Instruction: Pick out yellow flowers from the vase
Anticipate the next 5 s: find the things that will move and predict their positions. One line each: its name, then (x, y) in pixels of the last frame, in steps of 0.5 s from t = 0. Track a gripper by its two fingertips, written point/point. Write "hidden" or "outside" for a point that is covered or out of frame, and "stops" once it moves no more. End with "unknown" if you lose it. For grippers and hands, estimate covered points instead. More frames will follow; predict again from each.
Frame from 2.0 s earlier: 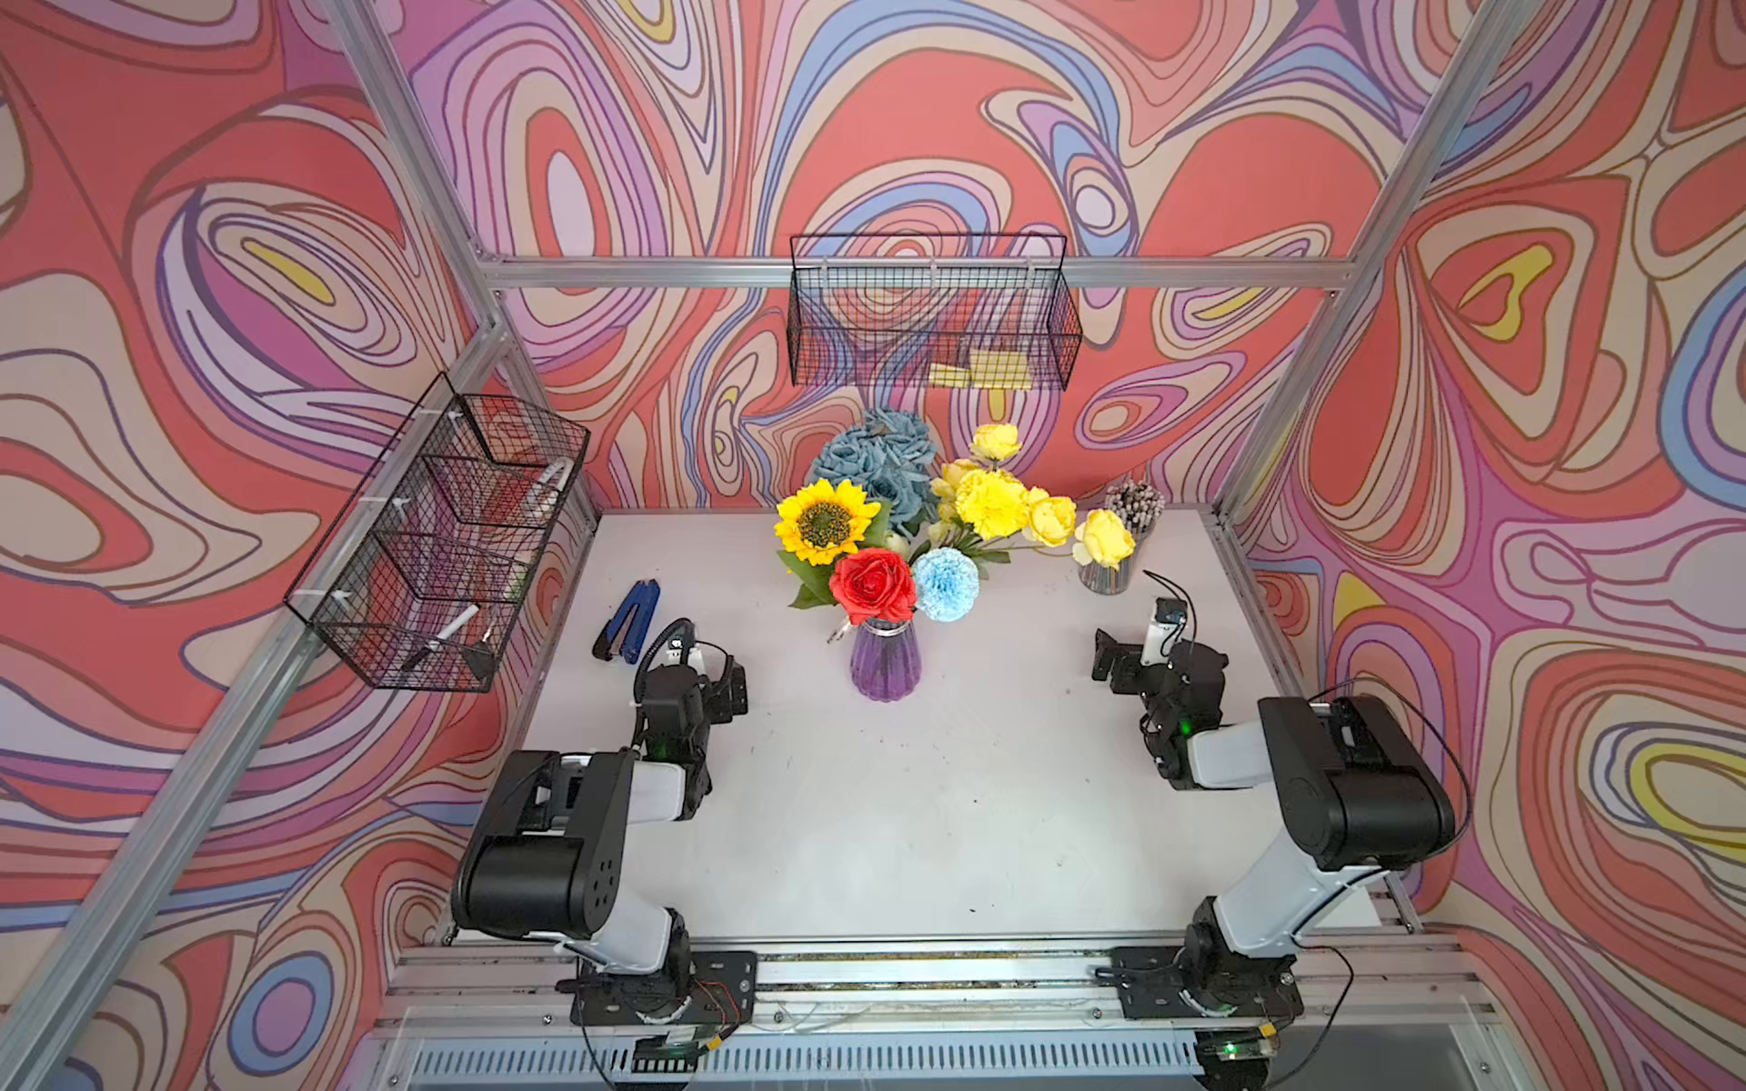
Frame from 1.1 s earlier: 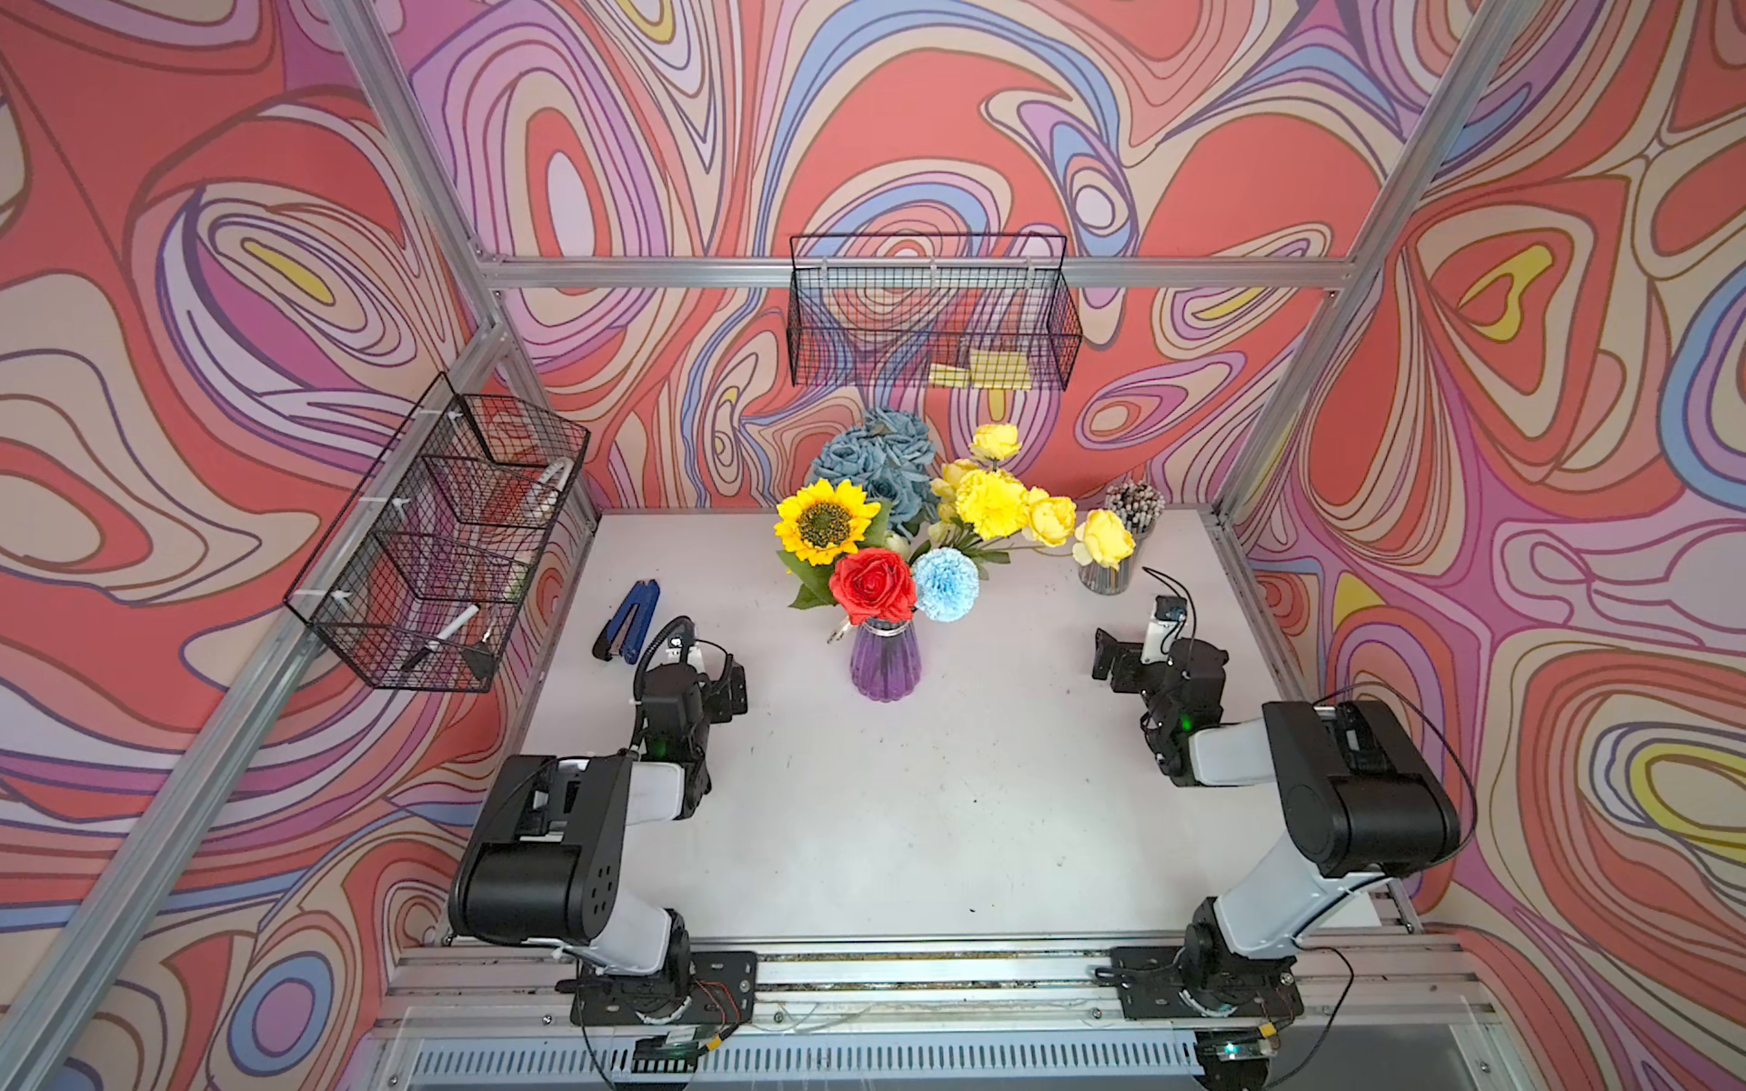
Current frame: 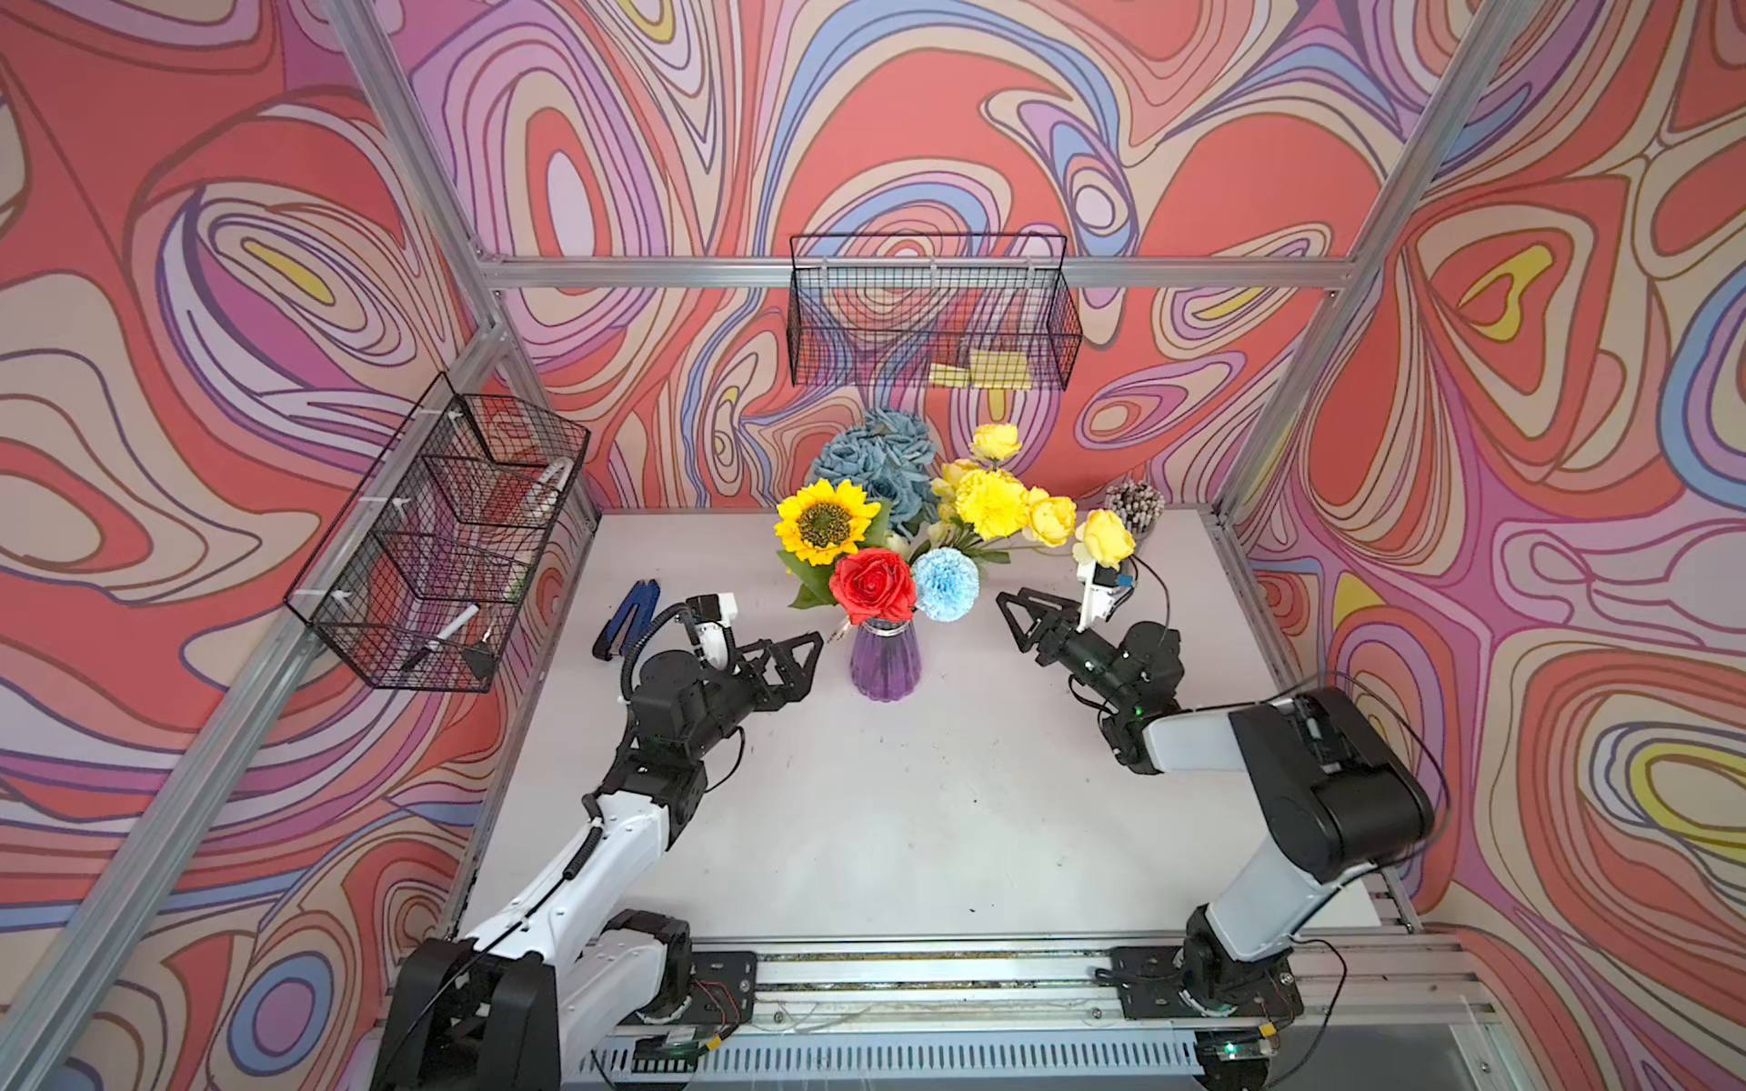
yellow rose spray: (1031, 510) (1022, 521) (1012, 533) (1026, 521) (1029, 521) (1029, 521) (1011, 536) (992, 553) (953, 559) (985, 562) (979, 561)
yellow carnation: (982, 515) (973, 517) (962, 518) (975, 518) (979, 515) (979, 515) (966, 521) (952, 527) (932, 524) stops
large sunflower: (827, 535) (827, 535) (827, 535) (827, 533) (830, 523) (832, 519) (838, 505) (844, 490) (861, 490) (848, 491) (846, 494)
robot's left gripper: (774, 644)/(820, 638) (815, 606)/(849, 598) (841, 600)/(849, 597) (847, 617)/(864, 611) (850, 607)/(867, 601) (853, 599)/(872, 592) (860, 588)/(874, 582) (869, 573)/(878, 571) (843, 580)/(887, 574) stops
robot's right gripper: (1000, 596)/(1018, 592) (954, 569)/(967, 559) (949, 573)/(966, 559) (950, 581)/(969, 567) (952, 582)/(971, 568) (952, 587)/(971, 573) (952, 591)/(970, 577) (949, 591)/(969, 575) (922, 636)/(942, 617) (939, 641)/(963, 622) (933, 599)/(956, 585)

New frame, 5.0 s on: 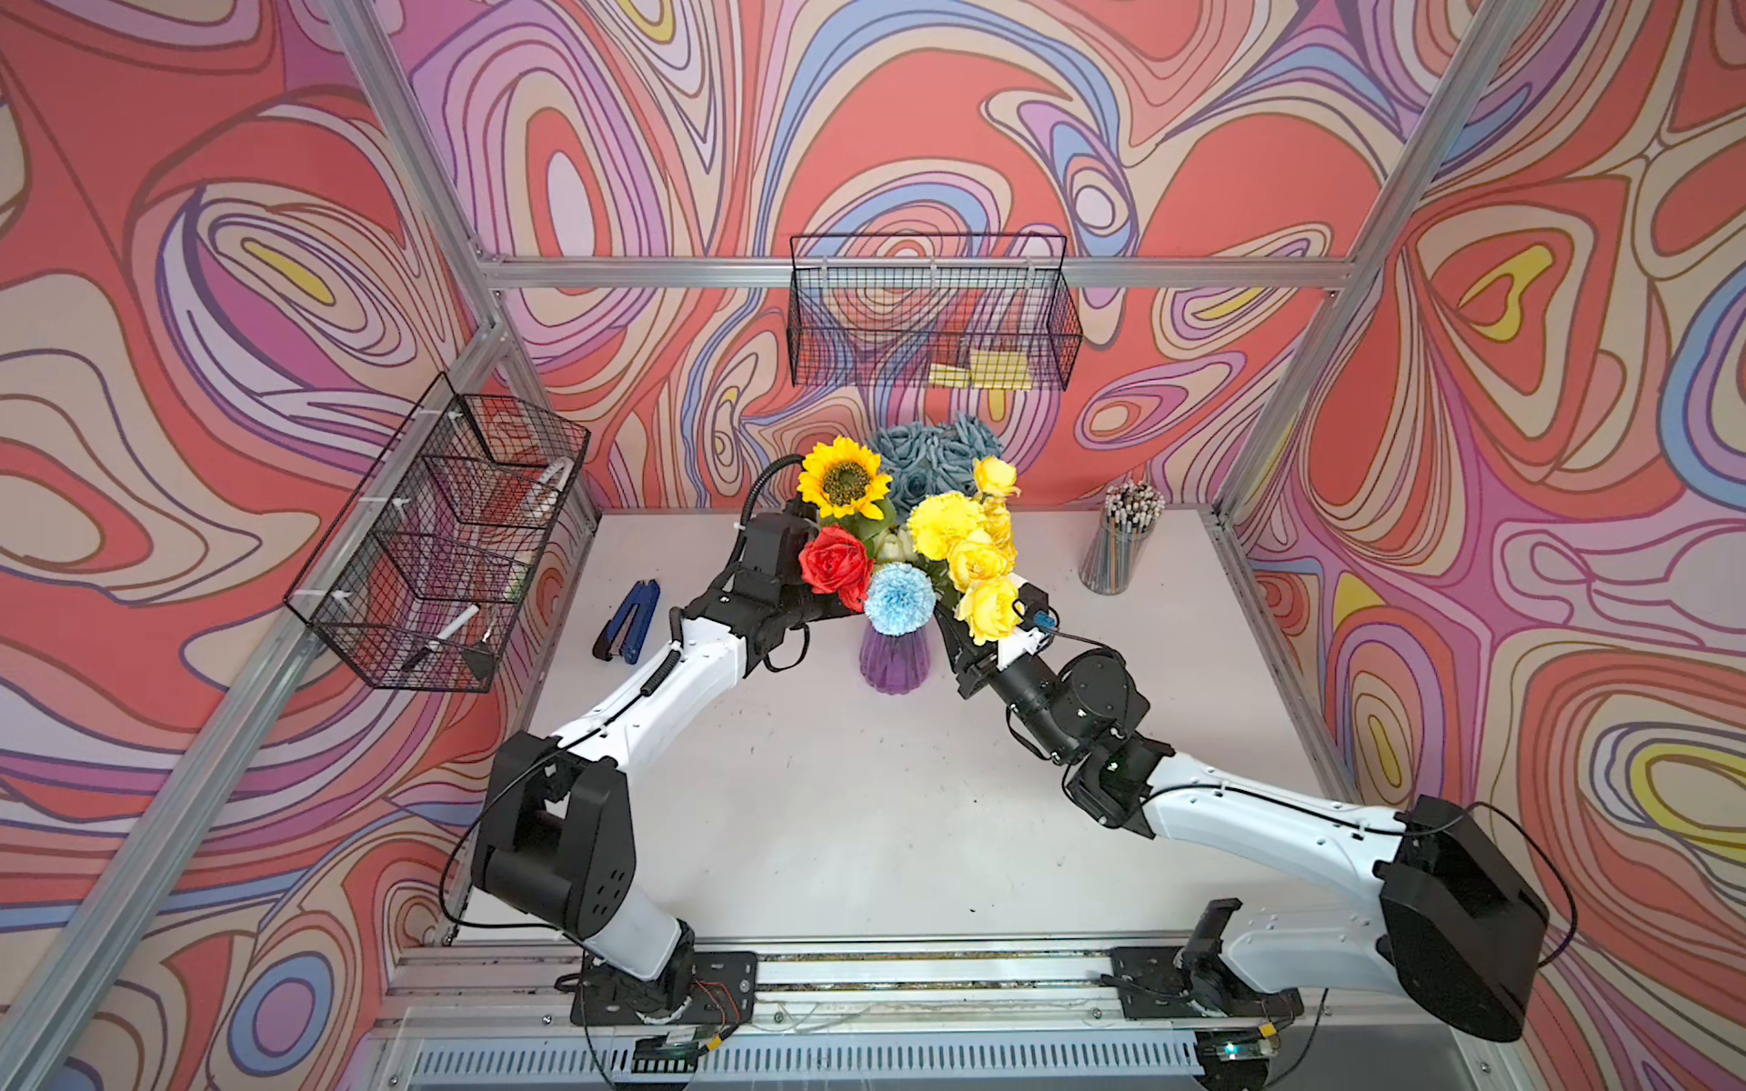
yellow rose spray: (979, 562) (969, 551) (980, 535) (987, 515) (991, 511) (1014, 475) (1050, 410) (1138, 370) (1122, 362) (1005, 338) (1127, 323)
yellow carnation: (938, 532) (933, 521) (939, 514) (941, 496) (939, 504) (938, 522) (975, 538) (1048, 547) (1028, 552) (967, 535) (946, 538)
robot's right gripper: (933, 601)/(956, 586) (932, 575)/(950, 565) (945, 564)/(947, 564) (953, 542)/(955, 541) (956, 542)/(958, 541) (979, 501)/(981, 500) (1008, 443)/(1010, 442) (1105, 422)/(1107, 421) (1123, 450)/(1126, 450) (993, 386)/(994, 385) (1121, 365)/(1123, 364)

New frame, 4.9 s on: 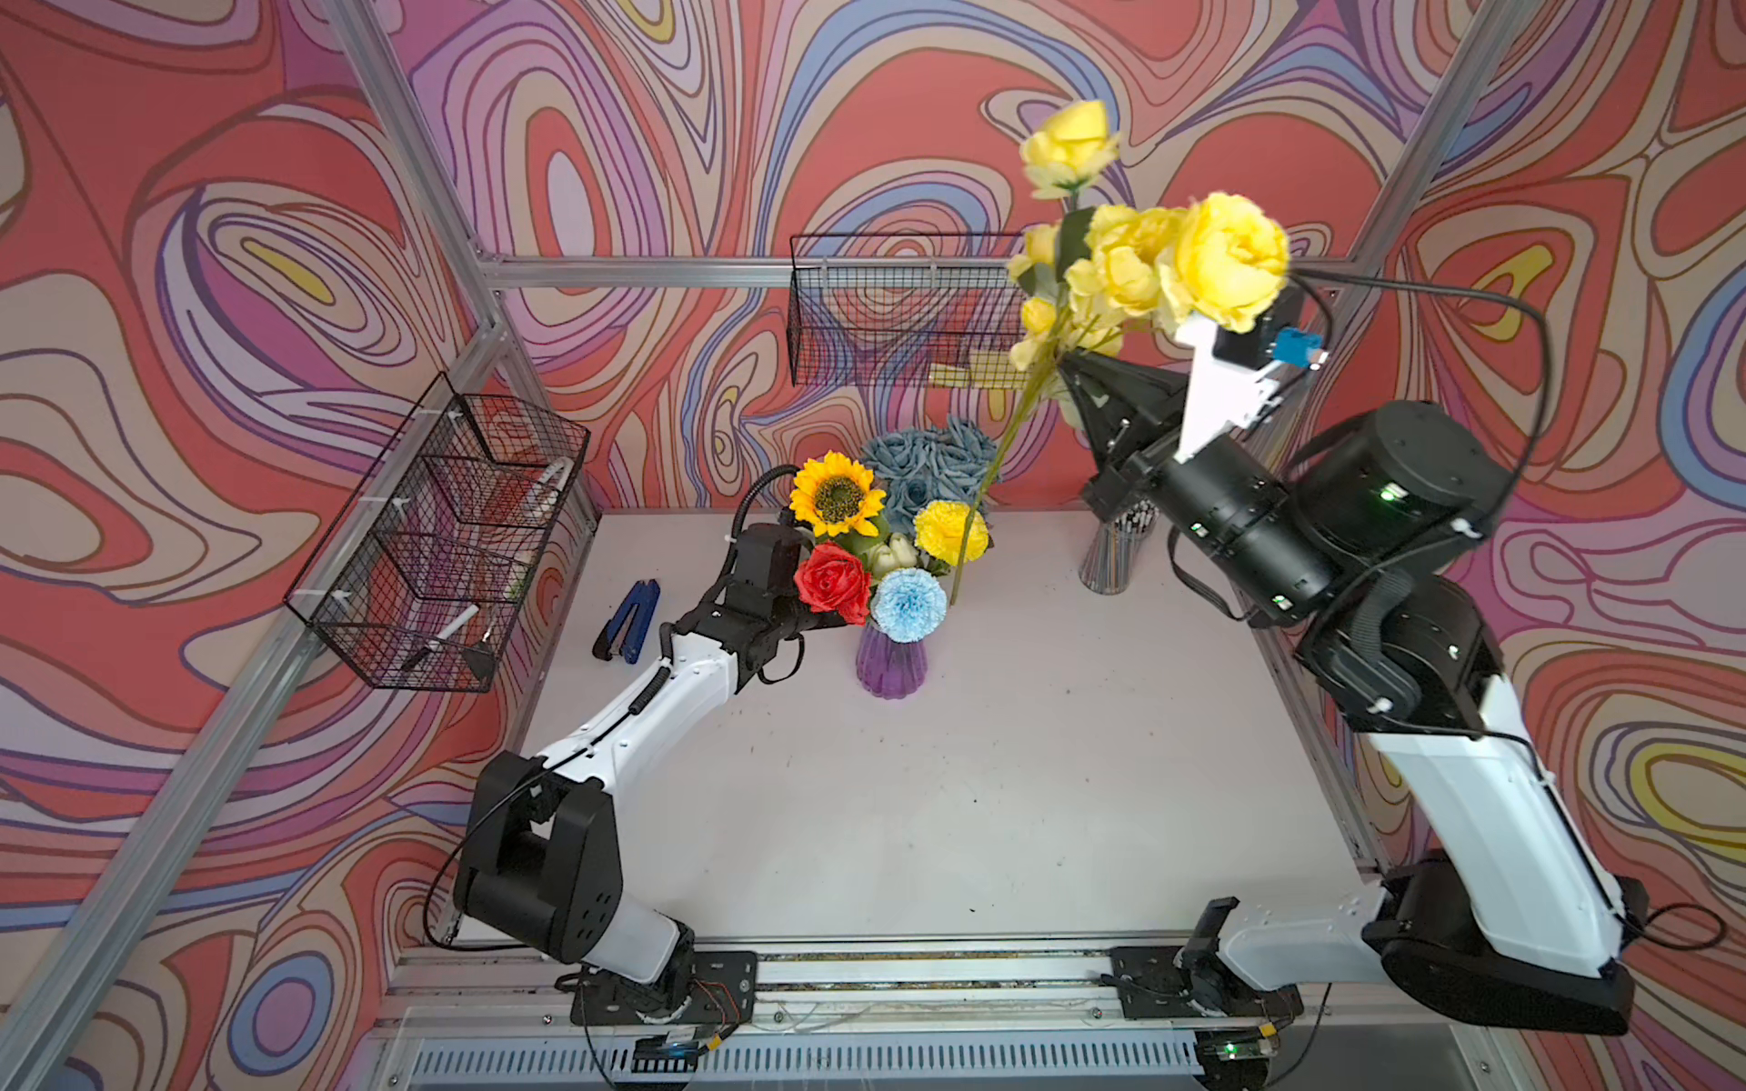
yellow rose spray: (1118, 295) (1160, 436) (1091, 556) (1045, 614) (1031, 635) (1000, 665) stops
robot's right gripper: (1062, 359)/(1064, 358) (1119, 484)/(1121, 484) (1086, 560)/(1087, 560) (1042, 601)/(1043, 601) (1022, 617)/(1023, 617) (1015, 596)/(1047, 599) (994, 621)/(1019, 609) (957, 599)/(977, 585) (921, 582)/(938, 567) (918, 567)/(919, 566) (925, 556)/(926, 556)

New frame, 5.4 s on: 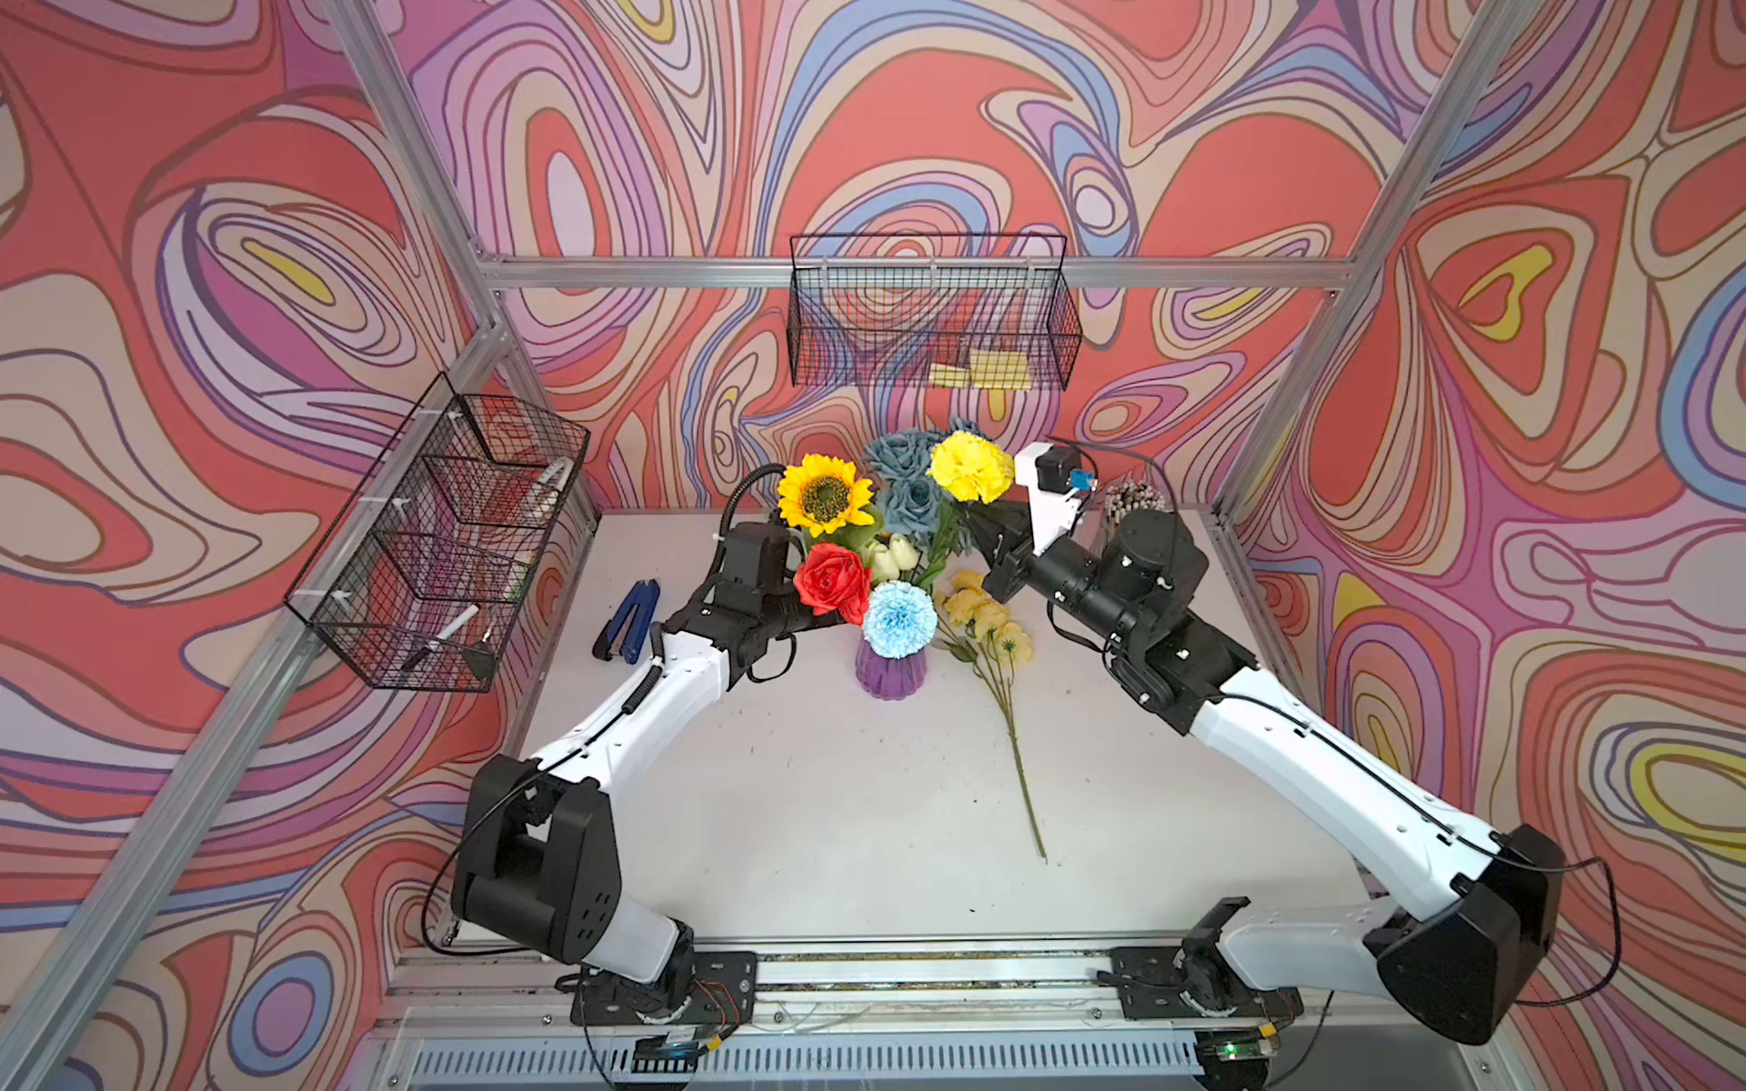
yellow carnation: (963, 483) (1030, 463) (1091, 524) (1045, 611) (1025, 660) (1032, 668) stops
large sunflower: (827, 507) (825, 507) (821, 508) (821, 517) (827, 521) (832, 521) (832, 521) (832, 523) (827, 527) (846, 549) (859, 560)
robot's left gripper: (828, 595)/(869, 587) (828, 595)/(869, 587) (827, 594)/(868, 587) (825, 596)/(866, 589) (819, 602)/(863, 595) (819, 603)/(864, 595) (818, 603)/(863, 595) (818, 603)/(863, 595) (812, 603)/(859, 596) (793, 602)/(844, 595) (748, 657)/(805, 651)
robot's right gripper: (957, 502)/(958, 501) (1043, 444)/(1044, 444) (1096, 515)/(1098, 515) (1049, 612)/(1050, 612) (1020, 636)/(1022, 636) (1008, 627)/(1043, 632) (964, 561)/(989, 571) (920, 585)/(937, 592) (911, 587)/(927, 592) (905, 586)/(909, 587) (900, 589)/(901, 589)

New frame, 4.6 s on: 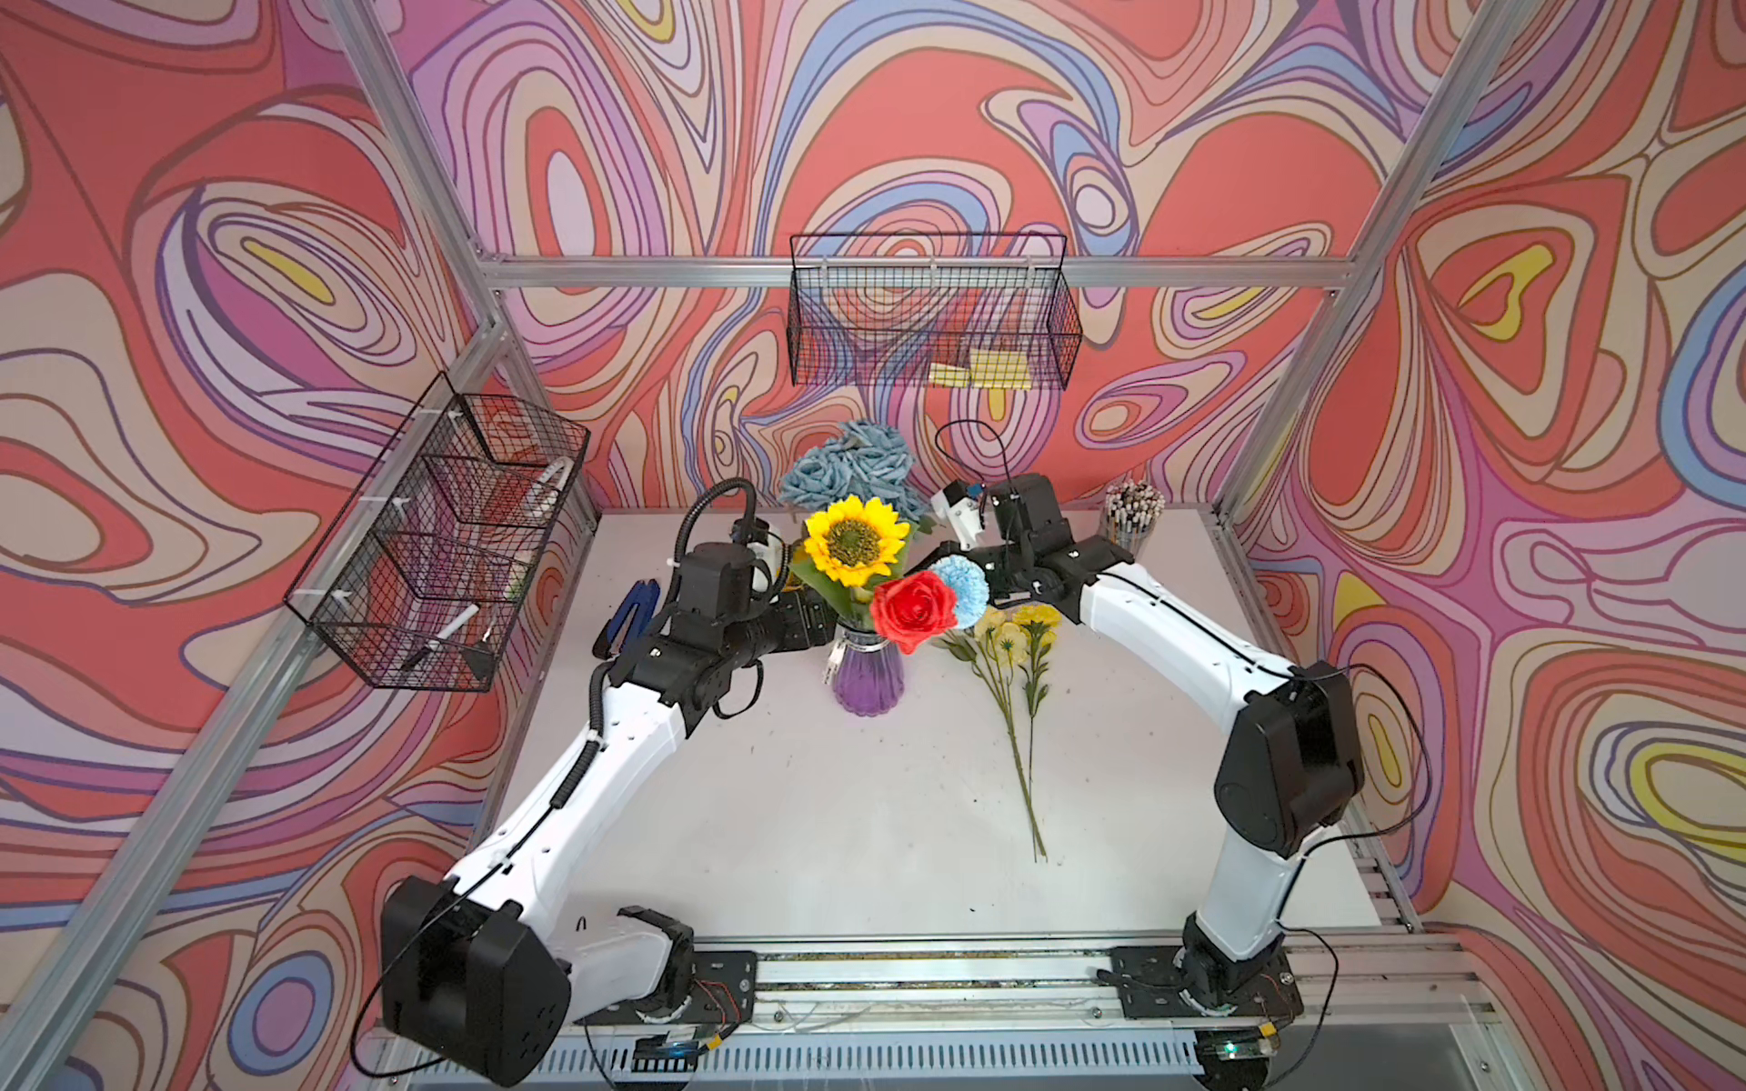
large sunflower: (851, 554) (860, 561) (869, 564) (873, 565) (875, 565) (883, 559) (898, 548) (904, 541) stops
robot's left gripper: (790, 607)/(841, 600) (737, 656)/(796, 650) (733, 672)/(795, 662) (740, 657)/(802, 647) (742, 655)/(803, 644) (740, 654)/(801, 643) (738, 652)/(799, 642) (730, 651)/(793, 640) (732, 649)/(795, 639) (736, 638)/(799, 629) (737, 636)/(800, 627)
robot's right gripper: (903, 583)/(906, 584) (898, 588)/(899, 588) (931, 601)/(951, 605) (915, 609)/(929, 618) (898, 599)/(911, 606) (898, 602)/(903, 604) (874, 574)/(875, 575) (861, 575)/(880, 574) (926, 569)/(971, 565) (956, 648)/(999, 636) (825, 631)/(880, 602)

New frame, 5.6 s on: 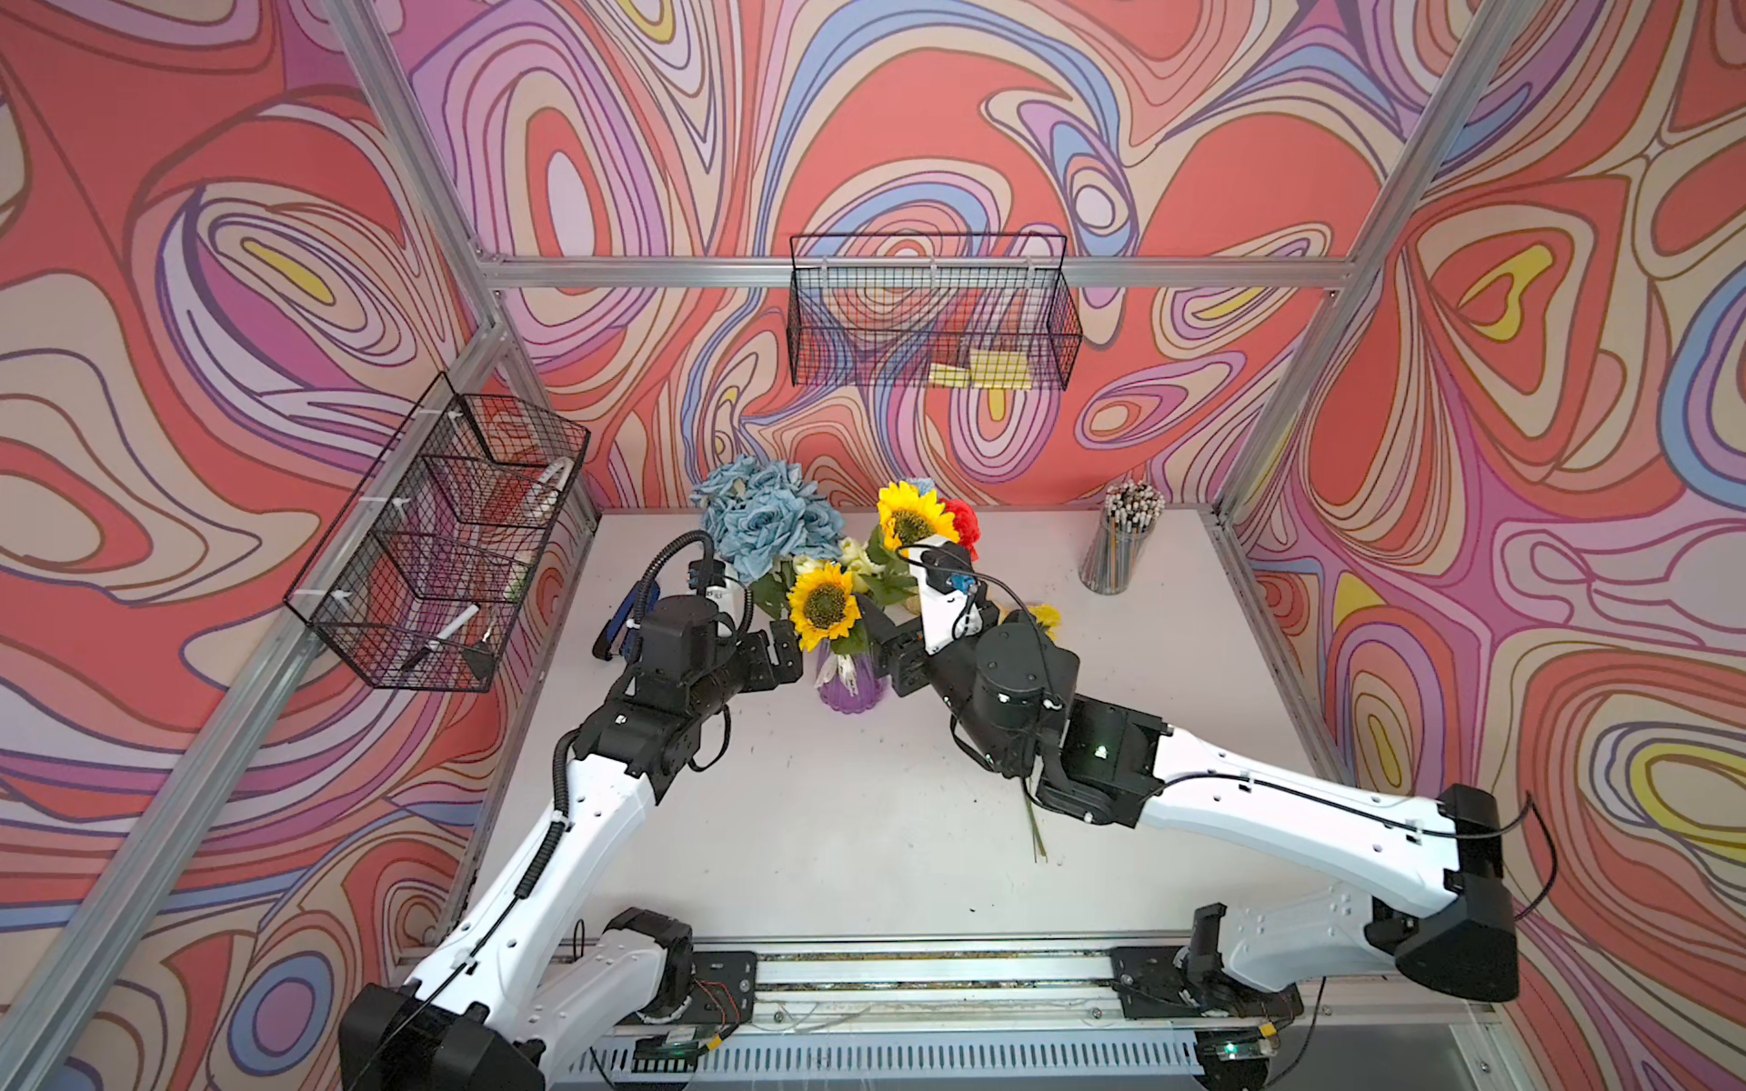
large sunflower: (911, 535) (913, 532) (914, 529) (903, 525) (889, 517) (908, 510) (925, 502) (996, 447) (1026, 500) (1056, 553) (1086, 606)
robot's right gripper: (860, 594)/(922, 568) (880, 614)/(941, 587) (880, 578)/(942, 555) (859, 567)/(902, 548) (869, 555)/(884, 548) (874, 535)/(875, 535) (900, 530)/(901, 529) (948, 461)/(950, 460) (1058, 503)/(1059, 502) (1087, 523)/(1088, 523) (1061, 560)/(1063, 559)

